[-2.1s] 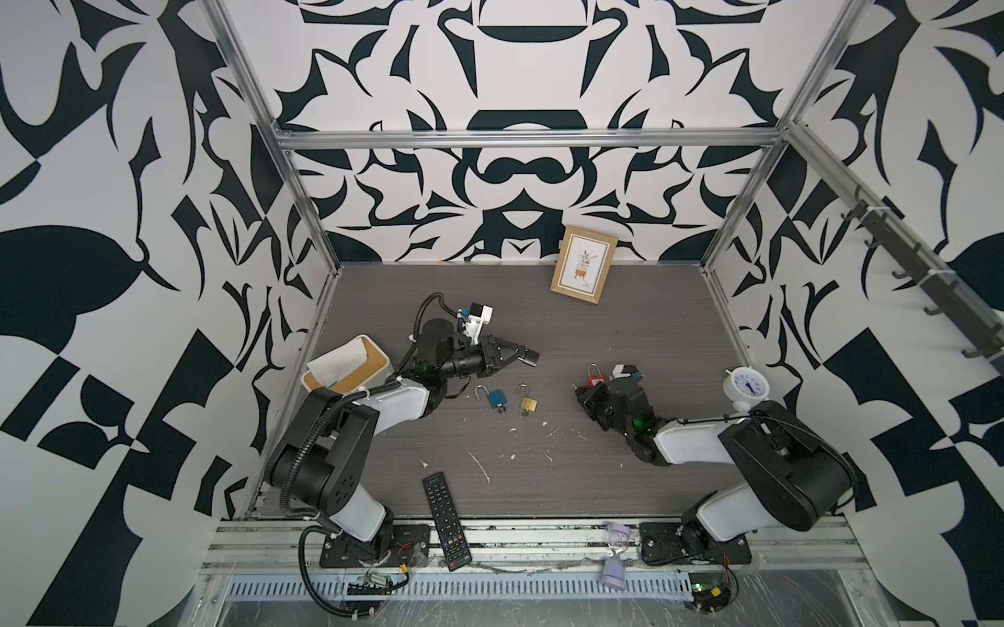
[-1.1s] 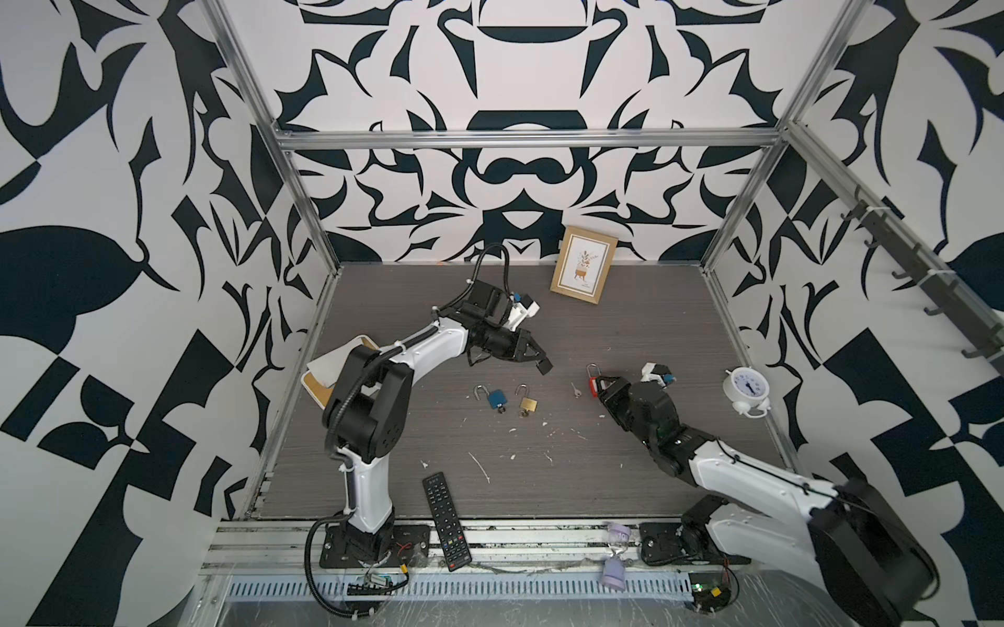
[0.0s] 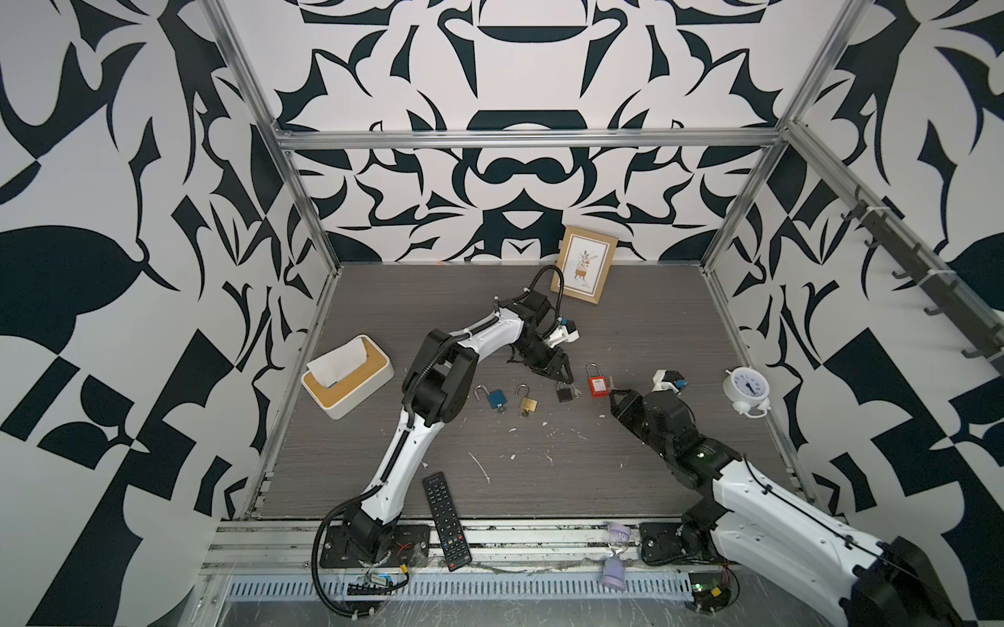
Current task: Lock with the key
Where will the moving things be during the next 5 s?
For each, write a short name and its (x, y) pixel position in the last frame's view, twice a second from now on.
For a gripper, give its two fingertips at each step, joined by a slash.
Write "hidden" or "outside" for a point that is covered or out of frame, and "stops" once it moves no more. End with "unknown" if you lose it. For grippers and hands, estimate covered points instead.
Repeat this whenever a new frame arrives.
brass padlock: (527, 403) (527, 403) (527, 403) hidden hidden hidden hidden hidden (524, 378) stops
robot's left gripper: (563, 379)/(572, 381) (528, 336)/(549, 342) (490, 372)/(513, 369) (473, 370)/(491, 362) (476, 366)/(492, 360) (477, 368)/(493, 361) (477, 366)/(493, 359) (486, 371)/(501, 362) (502, 381)/(515, 375) (513, 378)/(519, 375) (518, 378)/(519, 377)
robot's right gripper: (611, 393)/(623, 404) (578, 382)/(594, 388) (538, 399)/(563, 401) (513, 391)/(537, 393) (521, 399)/(541, 401) (524, 402)/(541, 403) (528, 405)/(541, 404) (526, 399)/(538, 393) (524, 380)/(535, 372) stops

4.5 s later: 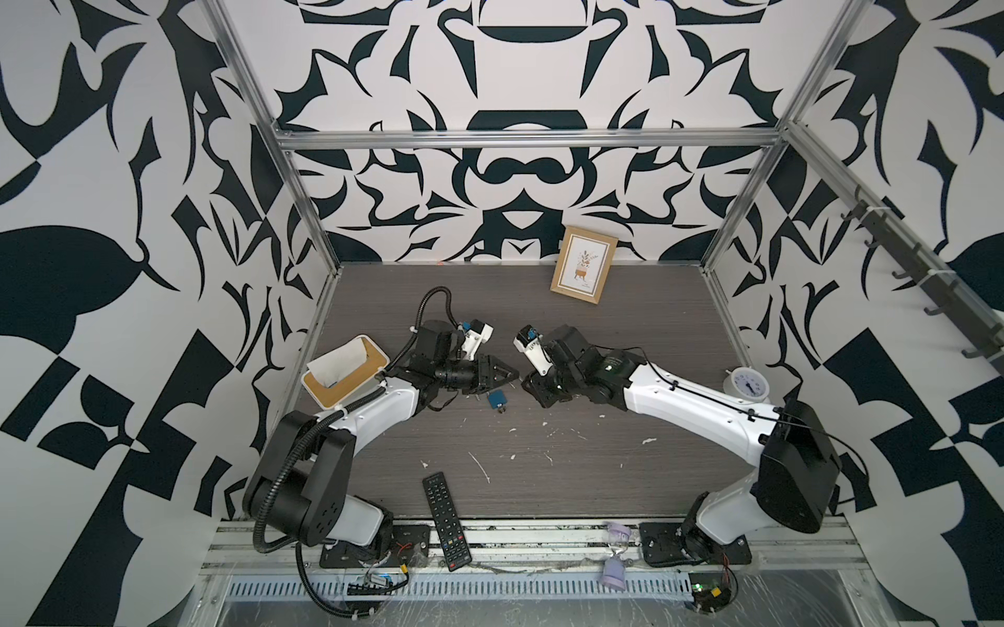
brass padlock: (524, 379) (524, 379) (525, 365) (525, 354) stops
robot's left gripper: (513, 378)/(519, 375) (518, 378)/(519, 377) (518, 364)/(519, 363) (516, 348)/(517, 346) (517, 347)/(517, 345) (517, 346)/(517, 345) (518, 342)/(519, 341) (518, 348)/(518, 346) (517, 345)/(517, 343) (517, 347)/(518, 345) (513, 353)/(517, 347)
robot's right gripper: (523, 386)/(533, 377) (524, 386)/(534, 377) (538, 373)/(555, 361) (535, 373)/(552, 355) (527, 368)/(538, 356) (528, 359)/(531, 356) (532, 352)/(536, 349) (528, 349)/(533, 345) (526, 352)/(533, 347) (529, 354)/(531, 352) (527, 355)/(528, 355)

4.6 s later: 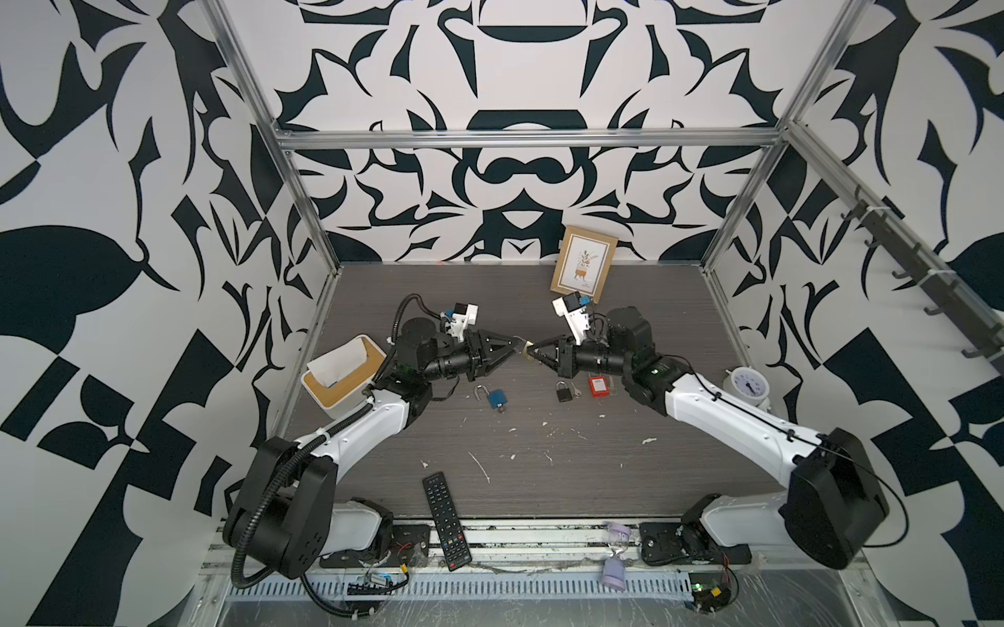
brass padlock: (527, 345) (528, 351) (530, 357) (530, 359) (531, 364) (532, 368) (532, 371) (534, 371) (535, 368) (534, 363) (533, 358)
robot's left gripper: (515, 350)/(518, 342) (512, 356)/(516, 350) (493, 369)/(504, 367) (497, 370)/(509, 371) (503, 365)/(513, 367) (513, 364)/(519, 365) (519, 366)/(522, 366) (520, 366)/(521, 366) (523, 362)/(524, 362) (527, 355)/(528, 355) (527, 353)/(527, 352)
robot's right gripper: (529, 349)/(531, 348) (528, 356)/(529, 356) (535, 354)/(535, 355) (534, 355)/(535, 357) (535, 361)/(535, 362) (535, 364)/(535, 365) (535, 368)/(535, 369) (536, 369)/(536, 369) (537, 365)/(537, 365) (538, 357)/(538, 358) (535, 353)/(535, 354)

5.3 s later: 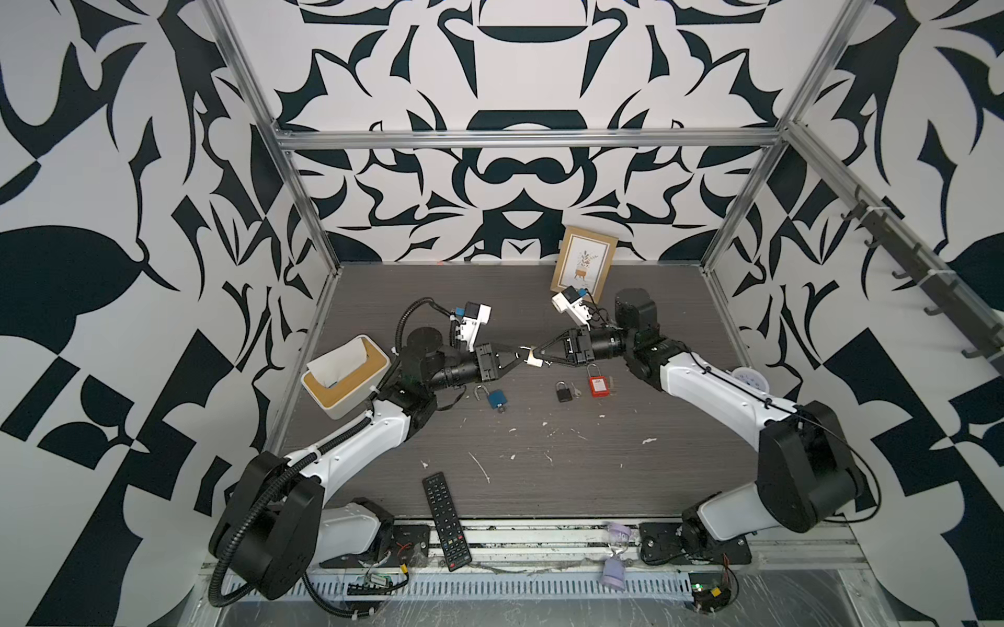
robot's right gripper: (532, 355)/(532, 355) (534, 343)/(535, 346) (549, 338)/(550, 341) (545, 341)/(545, 344) (540, 349)/(541, 351) (539, 353)/(540, 355) (539, 355)/(539, 355) (541, 358)/(541, 358) (545, 359)/(545, 359) (546, 358)/(547, 361) (540, 350)/(541, 352)

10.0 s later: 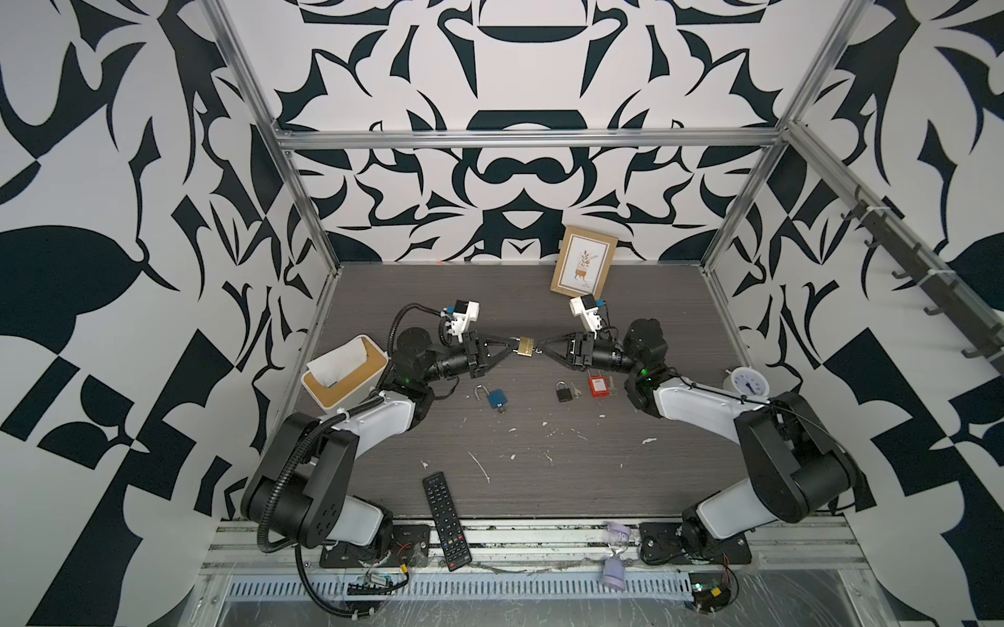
small silver key: (538, 350) (537, 348) (537, 348) (539, 352) (540, 354) (540, 354) (540, 360) (546, 358) (552, 359) (551, 379) hidden
robot's right gripper: (537, 346)/(537, 347) (535, 347)/(535, 348) (535, 346)/(535, 347) (540, 346)/(540, 346) (538, 349)/(538, 349) (537, 350)/(537, 351) (539, 354)/(539, 354) (543, 357)/(543, 357) (552, 355)/(552, 355) (550, 394)/(551, 394) (551, 385)/(552, 385)

